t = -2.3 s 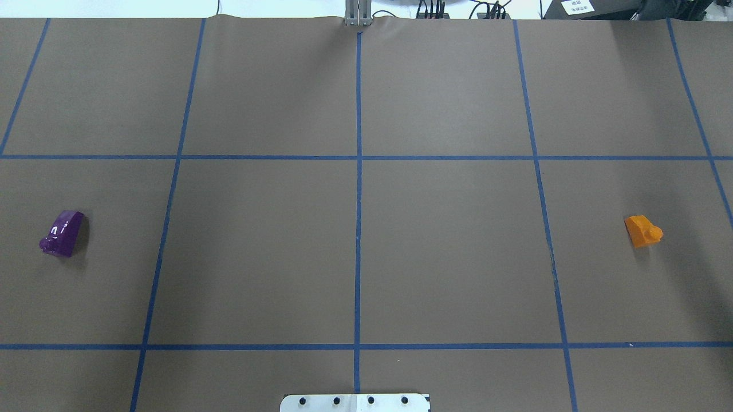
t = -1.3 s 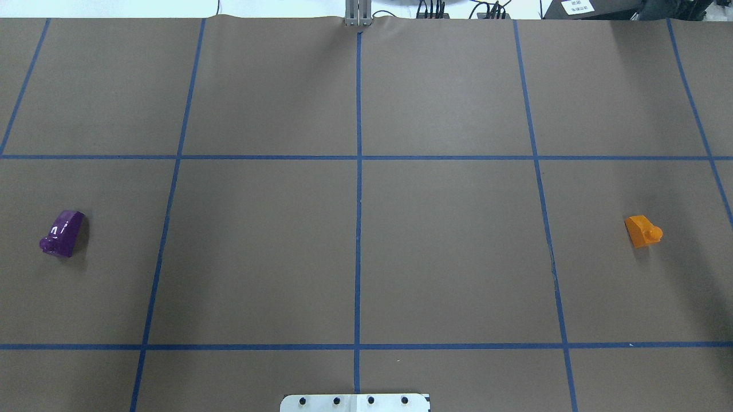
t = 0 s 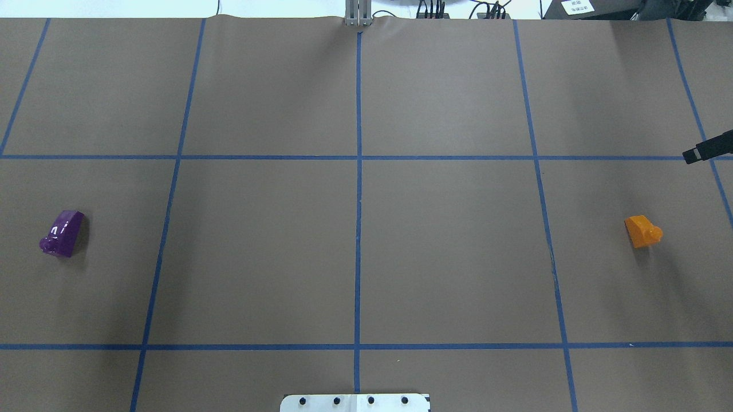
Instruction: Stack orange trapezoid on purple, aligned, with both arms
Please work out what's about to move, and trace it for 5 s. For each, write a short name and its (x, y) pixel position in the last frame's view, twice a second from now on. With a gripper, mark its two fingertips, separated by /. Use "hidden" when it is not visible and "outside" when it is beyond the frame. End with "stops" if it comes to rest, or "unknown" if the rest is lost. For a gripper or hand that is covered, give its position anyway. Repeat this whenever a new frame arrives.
purple trapezoid block: (63, 233) (63, 233) (63, 233) (63, 233) (66, 233) (76, 232) (137, 199) (244, 188) (313, 200) (360, 218) (359, 221)
robot's left gripper: outside outside/(25, 213) (34, 227)/(73, 231) (45, 231)/(77, 237) (48, 233)/(75, 240) (66, 234)/(81, 238) (128, 202)/(143, 204) (232, 185)/(248, 185) (335, 197)/(351, 196) (355, 222)/(371, 221) (355, 227)/(371, 227)

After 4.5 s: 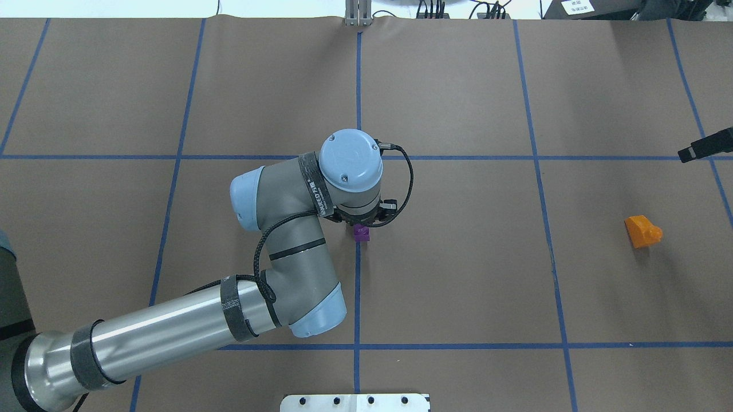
orange trapezoid block: (643, 231) (643, 231) (643, 231) (643, 231) (643, 231) (643, 231) (642, 231) (641, 231) (640, 231) (593, 204) (529, 177)
robot's left gripper: (355, 222)/(371, 222) (355, 227)/(371, 227) (353, 227)/(369, 227) (341, 223)/(380, 224) (278, 194)/(325, 204) (100, 146)/(146, 169) (33, 125)/(77, 151) (31, 125)/(76, 151) (31, 125)/(76, 151) (19, 132)/(64, 157) outside/(0, 151)
robot's right gripper: (681, 157)/(720, 146) (682, 157)/(720, 145) (681, 157)/(720, 146) (682, 157)/(721, 146) (687, 168)/(727, 158) (659, 198)/(701, 194) (634, 223)/(673, 218) (634, 235)/(657, 232) (634, 238)/(653, 235) (609, 223)/(623, 221) (519, 180)/(535, 178)

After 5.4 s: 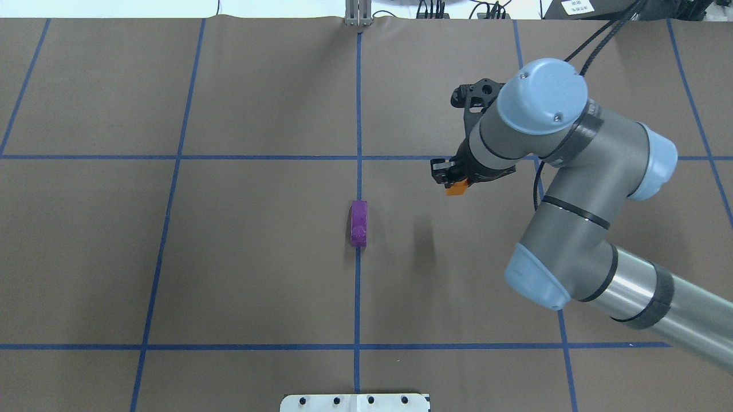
orange trapezoid block: (456, 180) (376, 205) (356, 219) (361, 222) (360, 224) stops
robot's right gripper: (445, 184)/(462, 183) (362, 208)/(379, 208) (347, 223)/(364, 223) (353, 226)/(370, 226) (351, 229)/(368, 229) (351, 232)/(367, 231) (352, 235)/(368, 234) (346, 234)/(372, 233) (336, 217)/(383, 216) (416, 156)/(465, 152) (588, 113)/(634, 102)

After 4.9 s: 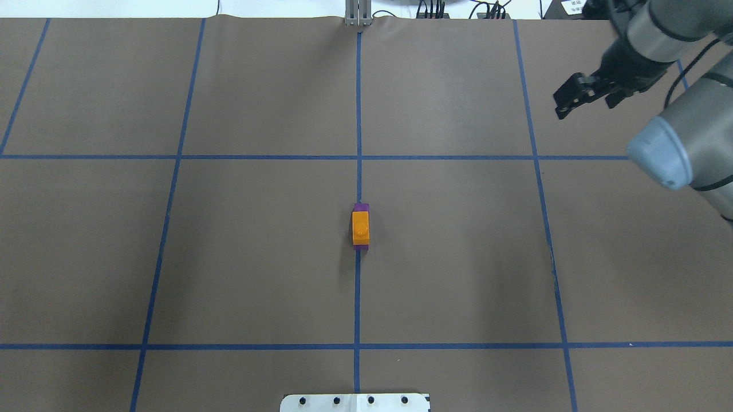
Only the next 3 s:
robot's right gripper: (563, 116)/(609, 105) (721, 132)/outside outside outside outside stops

